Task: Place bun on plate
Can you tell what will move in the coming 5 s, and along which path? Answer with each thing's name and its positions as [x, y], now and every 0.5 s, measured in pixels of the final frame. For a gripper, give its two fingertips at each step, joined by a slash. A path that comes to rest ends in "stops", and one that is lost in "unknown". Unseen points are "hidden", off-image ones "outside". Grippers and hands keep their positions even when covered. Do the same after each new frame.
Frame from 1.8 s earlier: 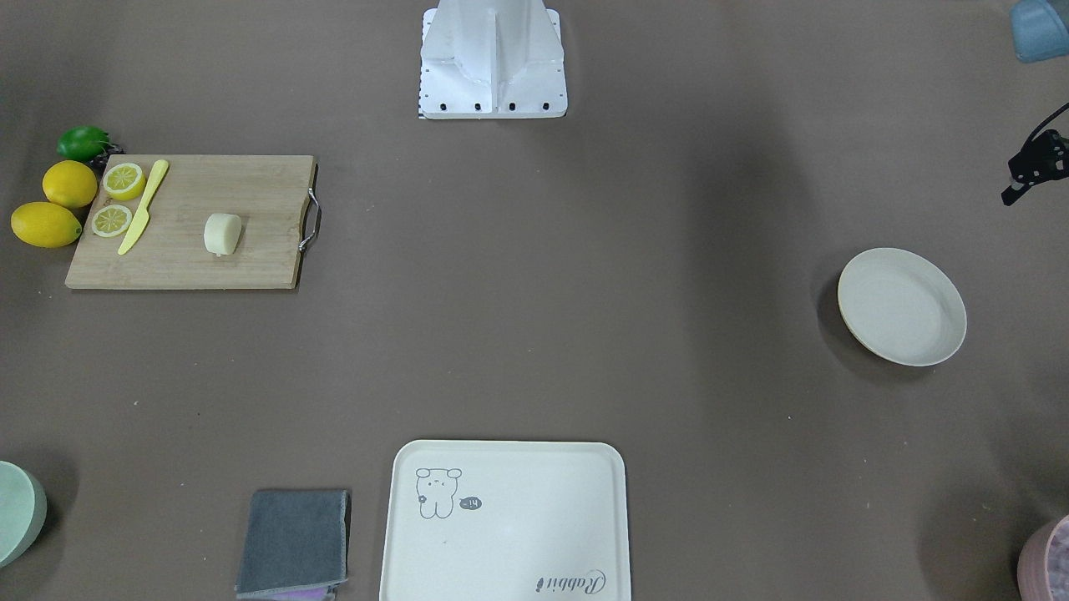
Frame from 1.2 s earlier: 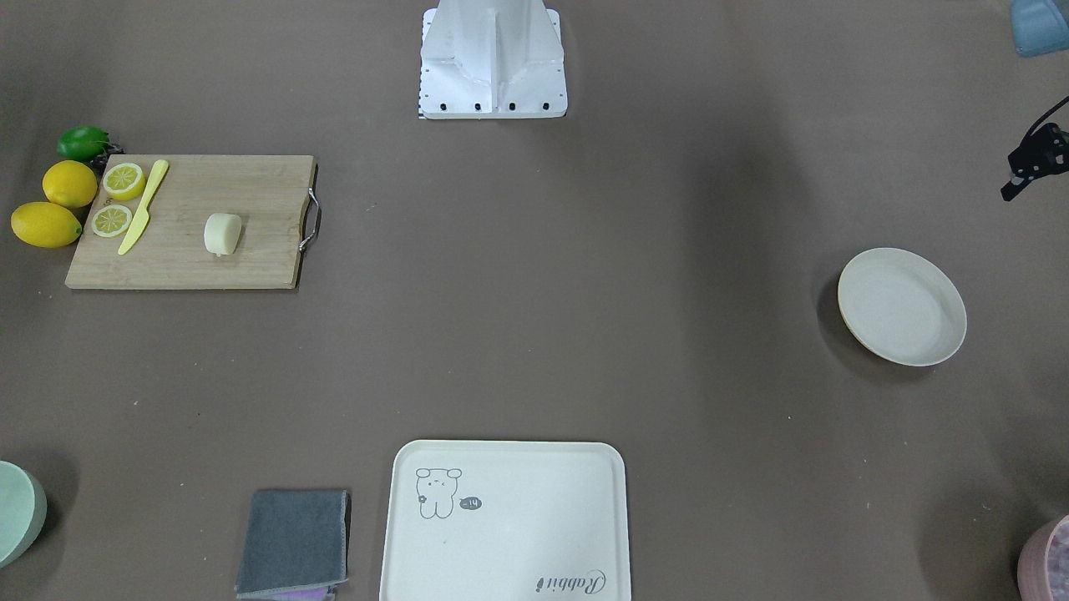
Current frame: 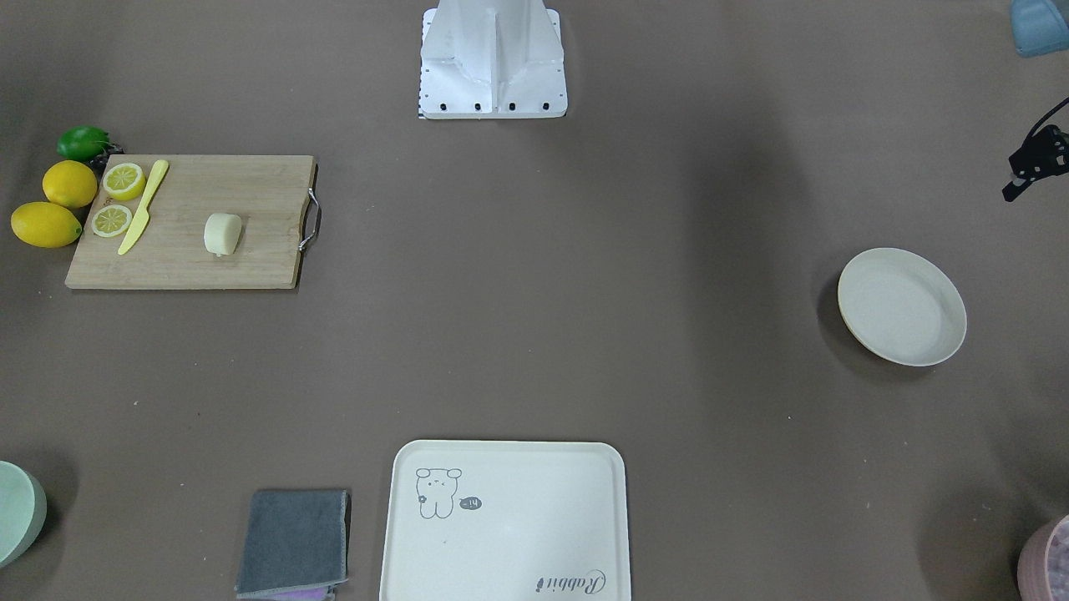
round white plate: [902, 307] [902, 307] [902, 307] [902, 307] [902, 307] [902, 307] [902, 307] [902, 307] [901, 304] [823, 293] [725, 279]
robot's left gripper: outside/[1008, 198] outside/[1006, 199] [1064, 221]/[1001, 210] [1030, 256]/[970, 247] [999, 292]/[943, 285] [983, 300]/[930, 294] [966, 302]/[914, 294] [971, 303]/[921, 297] [961, 305]/[931, 302] [922, 305]/[917, 304] [795, 274]/[793, 274]
robot's right gripper: outside outside outside outside outside outside outside outside outside outside [70, 219]/[5, 238]

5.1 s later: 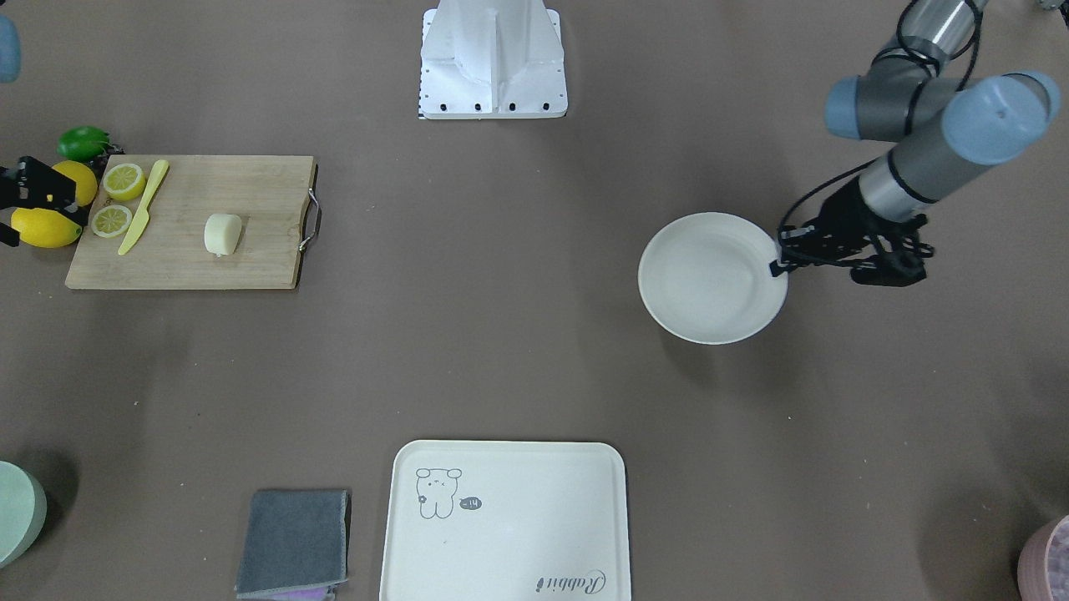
round white plate: [713, 277] [580, 273] [524, 267] [506, 263] [498, 263] stops
small white bun: [222, 234] [222, 234] [222, 234] [222, 234] [226, 233] [234, 233] [243, 232] [284, 238] [368, 252] [451, 266] [502, 273]
robot's left gripper: [774, 271]/[772, 271] [641, 263]/[639, 263] [583, 255]/[580, 255] [569, 254]/[566, 254] [557, 252]/[554, 252] [559, 252]/[549, 252] [577, 250]/[535, 250] [649, 253]/[599, 255] [784, 259]/[732, 257] [833, 260]/[780, 256] [834, 259]/[781, 255]
robot's right gripper: [85, 220]/[21, 239] [197, 228]/[136, 242] [231, 228]/[171, 237] [239, 228]/[180, 236] [244, 233]/[185, 238] [245, 234]/[191, 237] [236, 231]/[220, 232] [302, 237]/[294, 239] [426, 259]/[420, 260] [488, 277]/[483, 278] [506, 275]/[495, 277]

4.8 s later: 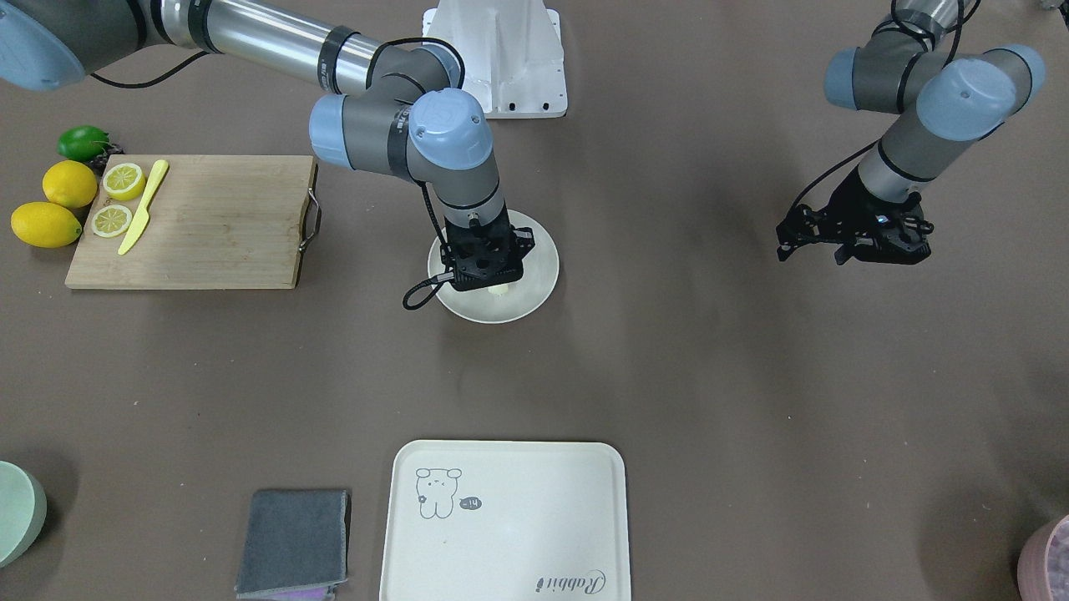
robot's left gripper: [834, 259]/[781, 255] [833, 259]/[780, 255] [833, 258]/[780, 254] [839, 257]/[786, 253] [927, 242]/[872, 236] [1028, 203]/[972, 192] [1036, 183]/[982, 173] [1034, 170]/[982, 163] [1066, 180]/[1014, 177] outside/[1055, 197] outside/[1067, 214]
robot's right gripper: [500, 277]/[495, 278] [512, 272]/[493, 275] [529, 263]/[473, 273] [467, 253]/[407, 263] [229, 265]/[162, 284] outside outside outside stops

